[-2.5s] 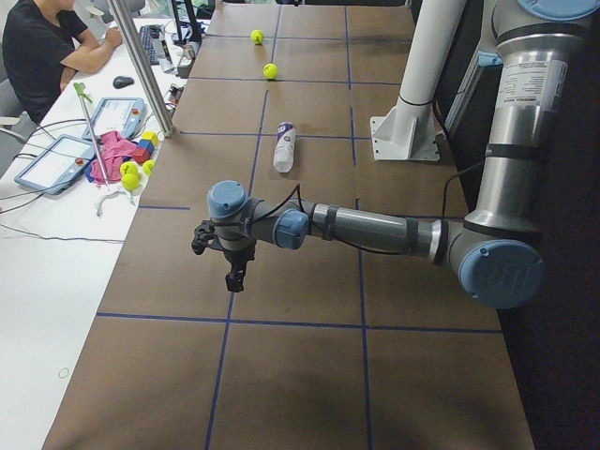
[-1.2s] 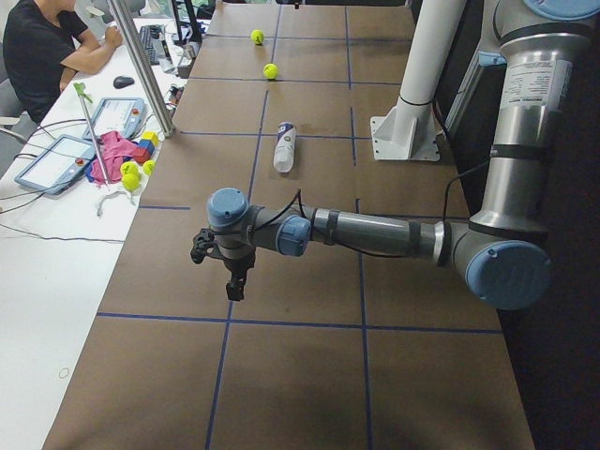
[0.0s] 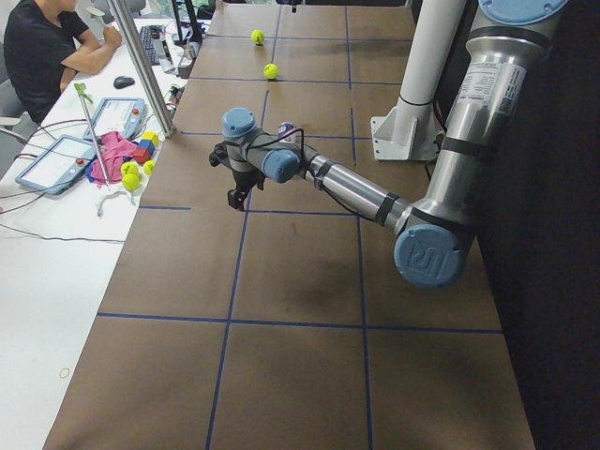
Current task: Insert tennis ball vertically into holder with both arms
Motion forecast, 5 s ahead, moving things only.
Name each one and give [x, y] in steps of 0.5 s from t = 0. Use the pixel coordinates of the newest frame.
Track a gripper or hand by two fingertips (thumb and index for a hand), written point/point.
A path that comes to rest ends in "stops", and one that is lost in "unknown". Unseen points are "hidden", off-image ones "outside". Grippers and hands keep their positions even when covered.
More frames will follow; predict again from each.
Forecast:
robot's left gripper: [241, 215]/[259, 196] [264, 171]/[284, 158] [280, 152]/[302, 146] [284, 138]/[306, 137] [277, 129]/[299, 130] [275, 129]/[296, 129] [278, 128]/[298, 130] [277, 130]/[298, 131] [278, 132]/[299, 134] [272, 128]/[293, 132] [272, 132]/[292, 137]

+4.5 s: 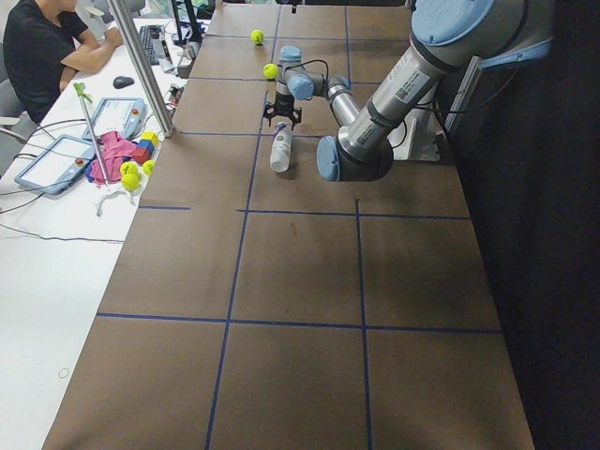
clear tennis ball can: [281, 147] [278, 147] [275, 147] [275, 145] [274, 143] [283, 131] [292, 118] [301, 105] stops
hand on the right: [113, 31]/[121, 33] [106, 31]/[109, 31] [89, 30]/[85, 27] [86, 27]/[83, 23] [83, 24]/[80, 20] [84, 26]/[81, 22] [86, 27]/[82, 23] [88, 29]/[83, 25] stops
robot's left gripper: [272, 128]/[292, 131] [272, 132]/[292, 137] [272, 130]/[292, 135] [269, 133]/[288, 138] [271, 131]/[284, 134] [274, 113]/[287, 116] [283, 95]/[296, 95] [294, 81]/[306, 80] [297, 82]/[309, 82] [295, 82]/[307, 83] [294, 88]/[306, 88]

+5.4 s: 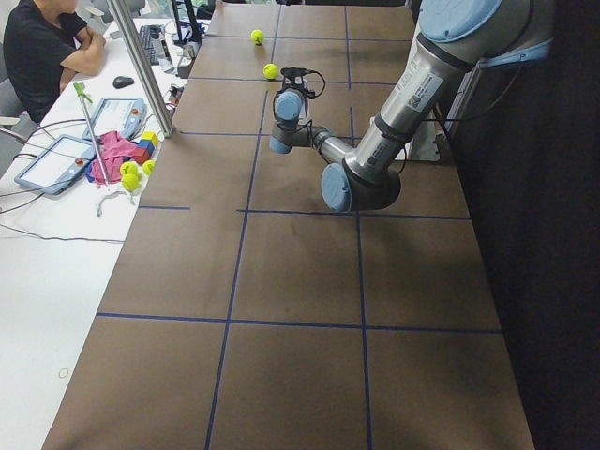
hand on the right: [89, 31]/[84, 28] [89, 31]/[85, 28] [90, 31]/[86, 28] [94, 29]/[99, 29] [99, 28]/[109, 30] [105, 29]/[114, 29] [110, 29]/[118, 29] [113, 30]/[121, 30] stops
robot's left gripper: [294, 92]/[306, 92] [293, 92]/[306, 92] [292, 95]/[307, 95] [289, 98]/[309, 97] [289, 104]/[310, 103] stops
robot's right gripper: [290, 9]/[290, 5] [290, 9]/[290, 4] [290, 9]/[290, 5] [290, 9]/[290, 5] [291, 10]/[291, 6] [285, 17]/[286, 13] [269, 37]/[273, 31] [267, 54]/[271, 46] [267, 70]/[272, 60] [270, 81]/[275, 71] [268, 77]/[271, 70]

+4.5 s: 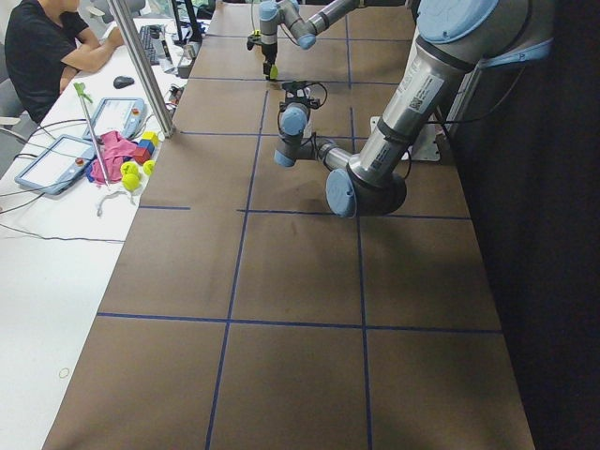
yellow tennis ball: [270, 71] [266, 66] [276, 55] [283, 56] [289, 63] [296, 76] [300, 89] [302, 105] [303, 124] [304, 131] [304, 131]
robot's right gripper: [270, 81]/[275, 71] [267, 77]/[271, 69] [269, 59]/[274, 53] [280, 65]/[287, 61] [285, 73]/[292, 69] [291, 84]/[298, 81] [293, 89]/[300, 84] [292, 88]/[301, 82] [288, 82]/[298, 77] [284, 60]/[291, 52] [274, 36]/[280, 27]

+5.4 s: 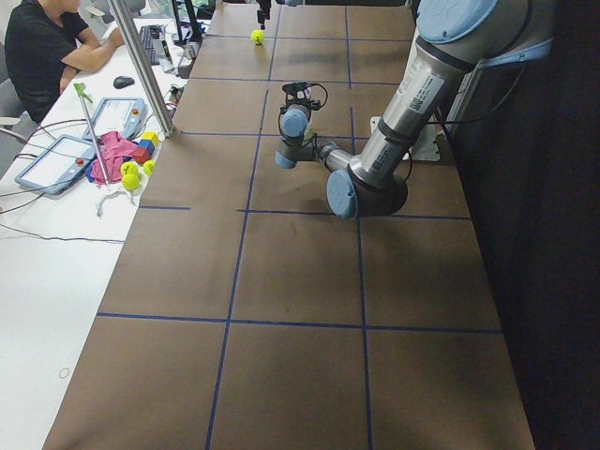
yellow tennis ball: [257, 37] [257, 37] [257, 37] [257, 37] [257, 37] [257, 37] [257, 37] [255, 36] [252, 35] [266, 46] [281, 58]
robot's right gripper: [267, 32]/[271, 23] [261, 37]/[266, 28] [263, 39]/[267, 30] [261, 39]/[264, 28] [258, 40]/[261, 30] [258, 42]/[261, 32] [259, 45]/[262, 34] [260, 45]/[262, 36] [255, 42]/[257, 35] [268, 50]/[274, 44] [289, 68]/[296, 63]

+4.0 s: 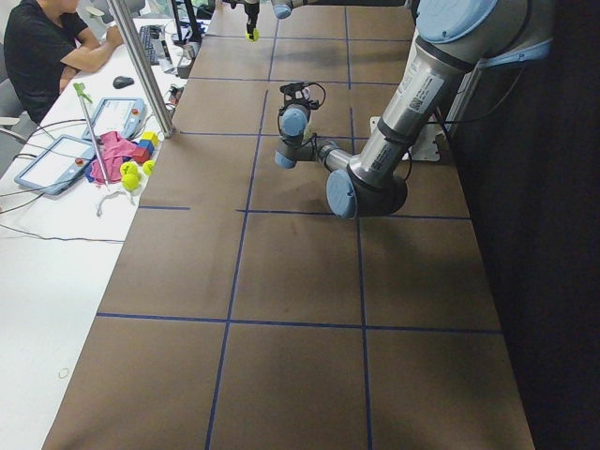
yellow tennis ball: [252, 35] [267, 47] [281, 58] [296, 70] [295, 76] [296, 88] [303, 115] stops
hand on the right: [112, 29]/[120, 31] [113, 29]/[121, 31] [114, 30]/[121, 31] [114, 30]/[122, 31] [96, 28]/[97, 26] [83, 27]/[79, 22] stops
robot's left gripper: [291, 107]/[312, 103] [291, 107]/[312, 103] [291, 107]/[312, 103] [291, 107]/[312, 103] [291, 107]/[312, 103] [290, 107]/[312, 103] [290, 107]/[311, 103] [283, 121]/[304, 116] [261, 136]/[283, 129] [227, 156]/[248, 146] [196, 190]/[216, 175]
robot's right gripper: [254, 41]/[257, 34] [269, 51]/[275, 45] [289, 69]/[297, 64] [294, 74]/[302, 70] [294, 83]/[302, 78] [291, 88]/[298, 83] [289, 87]/[300, 80] [283, 72]/[295, 66] [270, 49]/[284, 45] [265, 32]/[276, 27] [262, 24]/[268, 15]

